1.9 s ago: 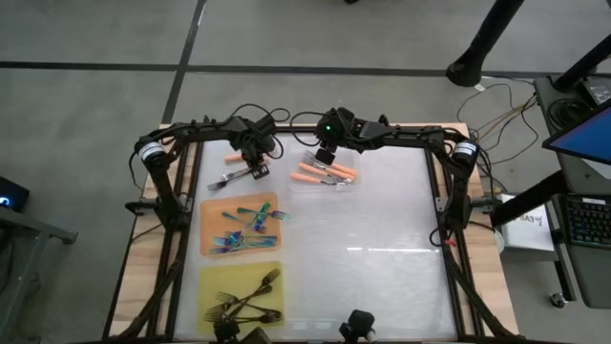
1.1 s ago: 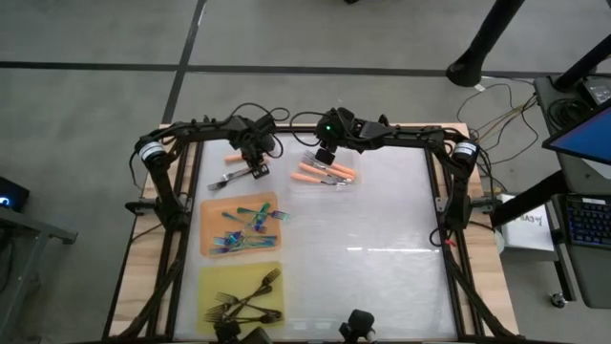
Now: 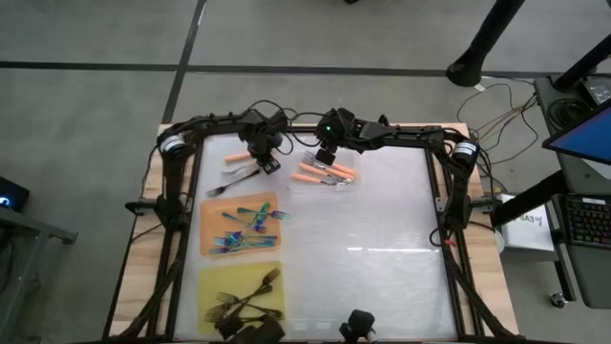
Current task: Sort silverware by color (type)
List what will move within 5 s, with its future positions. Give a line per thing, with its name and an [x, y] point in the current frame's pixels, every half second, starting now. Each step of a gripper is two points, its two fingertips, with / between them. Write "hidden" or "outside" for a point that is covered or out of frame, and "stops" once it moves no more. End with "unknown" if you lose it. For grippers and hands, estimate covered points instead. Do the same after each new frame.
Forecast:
orange-handled fork: [246, 166] [247, 170] [262, 161] [293, 146] [307, 148] [318, 160] [324, 164] stops
robot's left gripper: [259, 161]/[261, 165] [261, 162]/[262, 163] [265, 151]/[265, 152] [302, 133]/[302, 134] [322, 141]/[323, 143] [325, 150]/[326, 154] [285, 155]/[286, 160] [254, 153]/[257, 157] [242, 152]/[245, 156] [242, 151]/[245, 155] [235, 157]/[238, 162]
robot's right gripper: [323, 138]/[326, 131] [323, 138]/[327, 131] [324, 132]/[328, 125] [346, 105]/[351, 98] [350, 110]/[354, 103] [353, 107]/[357, 100] [358, 111]/[363, 103] stops

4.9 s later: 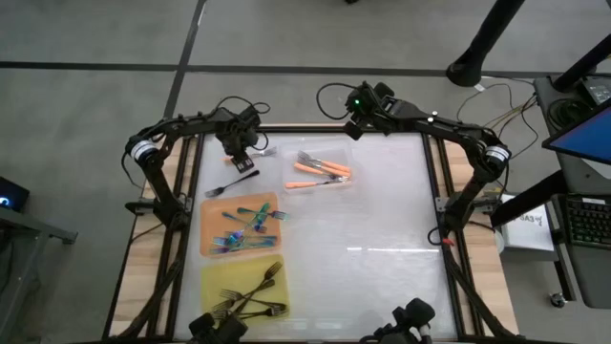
robot's left gripper: [236, 156]/[239, 161] [235, 159]/[238, 165] [238, 152]/[242, 158] [235, 152]/[239, 158] [234, 148]/[238, 154] [234, 151]/[237, 157] [236, 154]/[239, 159] [237, 152]/[239, 159] [237, 161]/[238, 167] [247, 169]/[247, 169] [249, 169]/[249, 169]

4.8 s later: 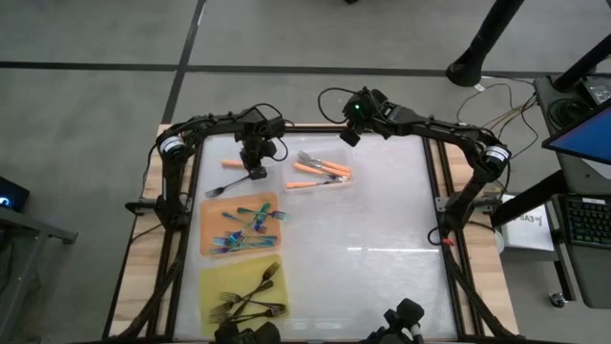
orange-handled fork: [247, 165] [248, 162] [249, 158] [249, 155] [250, 155] [250, 155] [250, 155] [248, 154] [246, 150] [254, 173] [269, 199]
robot's left gripper: [248, 170]/[248, 170] [250, 169]/[250, 169] [257, 163]/[257, 163] [261, 153]/[261, 153] [253, 150]/[253, 150] [234, 157]/[238, 164] [228, 158]/[234, 165] [228, 163]/[230, 166] [232, 158]/[234, 160] [242, 175]/[244, 176] [232, 239]/[234, 244]

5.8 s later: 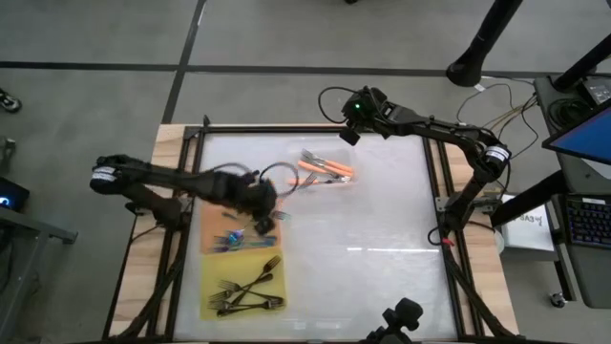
orange-handled fork: [293, 189] [316, 162] [325, 164] [321, 172] stops
robot's left gripper: [266, 208]/[268, 210] [289, 174]/[290, 176] [297, 168]/[298, 171] [286, 166]/[288, 173] [255, 174]/[259, 180] [249, 173]/[253, 177] [245, 172]/[250, 177] [248, 178]/[250, 180] [248, 175]/[248, 175] [245, 172]/[245, 173] [228, 179]/[231, 181]

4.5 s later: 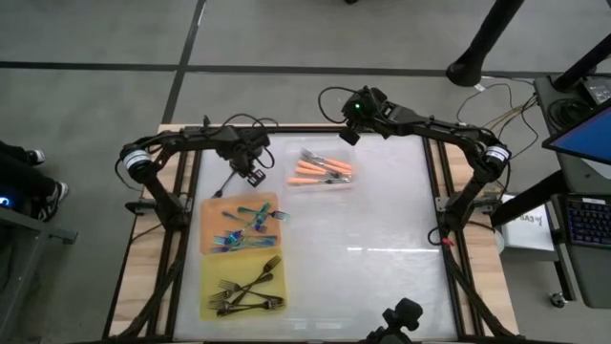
black fork: [231, 178] [230, 178] [231, 179] [231, 178] [236, 175] [255, 178] [264, 225] [261, 273] [257, 286] [253, 289] [252, 292]
robot's left gripper: [245, 172]/[245, 173] [228, 179]/[231, 181] [225, 180]/[231, 184] [229, 182]/[230, 182] [234, 168]/[234, 168] [256, 175]/[256, 175] [267, 223]/[267, 223] [258, 273]/[258, 273] [258, 287]/[259, 290] [261, 254]/[264, 262] [266, 233]/[266, 233]

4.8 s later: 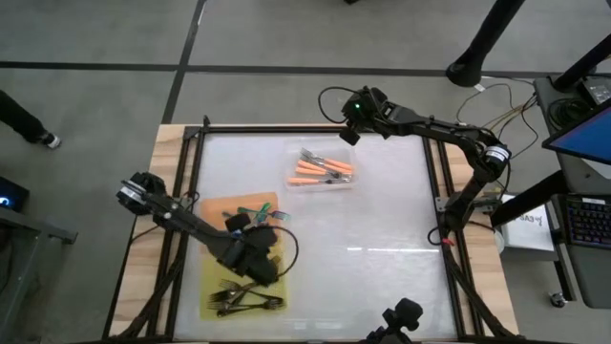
black fork: [252, 290] [251, 295] [251, 299] [250, 303] stops
orange plastic container: [241, 225] [242, 229] [244, 233] [245, 237] stops
yellow plastic container: [243, 283] [243, 289] [243, 295] [243, 300] stops
robot's left gripper: [262, 236]/[264, 240] [269, 225]/[269, 225] [268, 242]/[268, 242] [268, 263]/[268, 263] [287, 223]/[287, 223] [301, 185]/[301, 185] [262, 176]/[262, 176] [240, 184]/[240, 184] [238, 195]/[238, 195] stops
robot's right gripper: [350, 117]/[355, 110] [350, 117]/[355, 110] [350, 117]/[355, 110] [350, 117]/[355, 110] [350, 117]/[355, 110] [350, 117]/[355, 110] [351, 117]/[355, 110] [350, 112]/[355, 105] [364, 108]/[369, 101] [396, 127]/[403, 121] [411, 149]/[418, 143]

